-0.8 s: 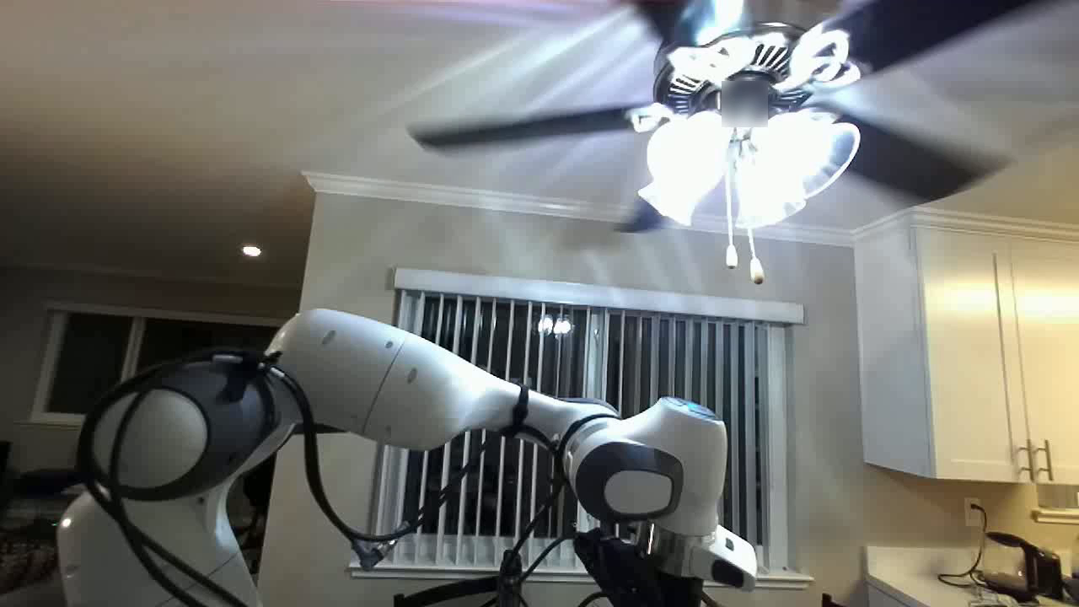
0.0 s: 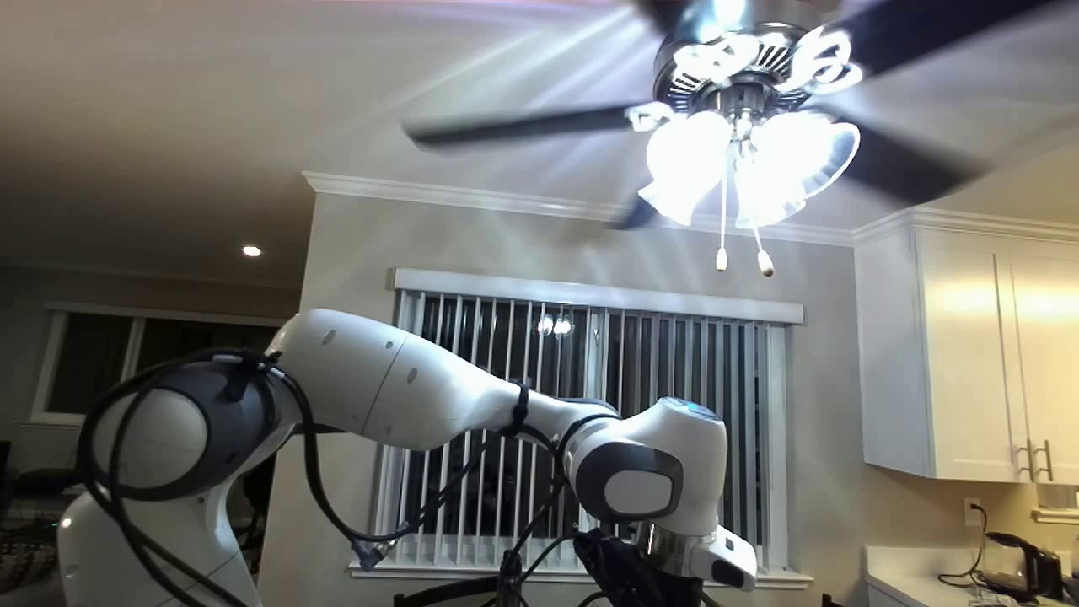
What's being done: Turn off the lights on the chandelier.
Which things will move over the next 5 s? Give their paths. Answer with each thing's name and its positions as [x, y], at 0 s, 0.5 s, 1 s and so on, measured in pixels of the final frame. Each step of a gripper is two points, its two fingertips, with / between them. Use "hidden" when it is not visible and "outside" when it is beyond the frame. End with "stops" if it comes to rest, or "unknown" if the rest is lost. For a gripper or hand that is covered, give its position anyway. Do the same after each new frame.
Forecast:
pull chain with wooden knob: [752, 217] [752, 217] [752, 217] [720, 227] [750, 219] [721, 227] [741, 223] [730, 226] stops
gripper: outside [660, 581]/[616, 552] [667, 439]/[625, 439] [682, 417]/[641, 421] [705, 381]/[666, 384] [735, 334]/[697, 340] [747, 274]/[711, 286] [742, 268]/[709, 282] [739, 284]/[706, 297] [749, 274]/[717, 288] [755, 261]/[736, 270]

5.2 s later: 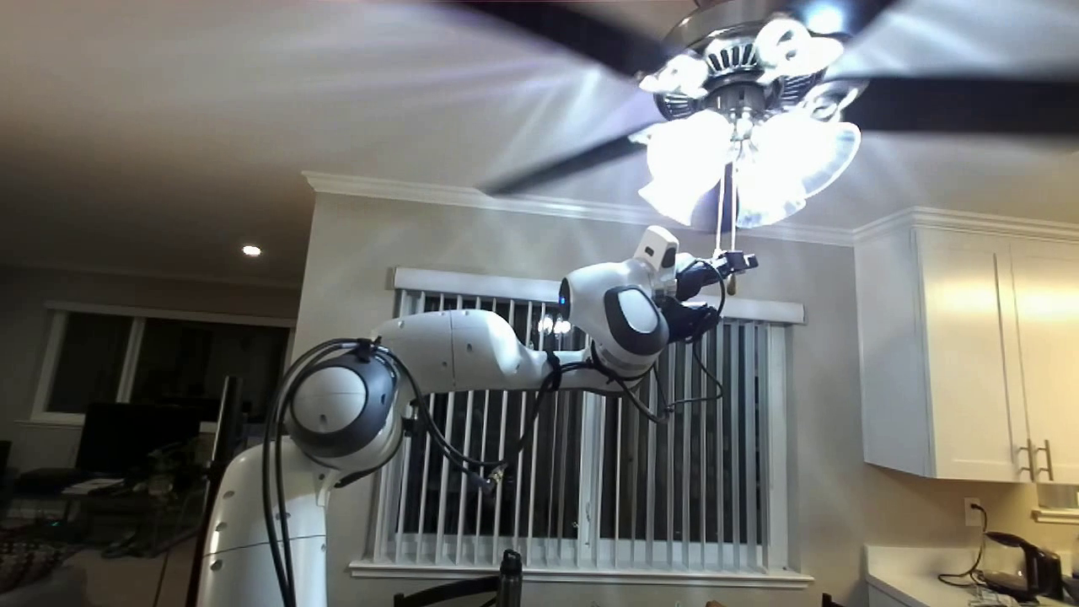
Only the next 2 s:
gripper: [756, 261]/[744, 267] [751, 263]/[749, 264] [771, 268]/[770, 269] [784, 267]/[779, 270] [800, 289]/[778, 299]

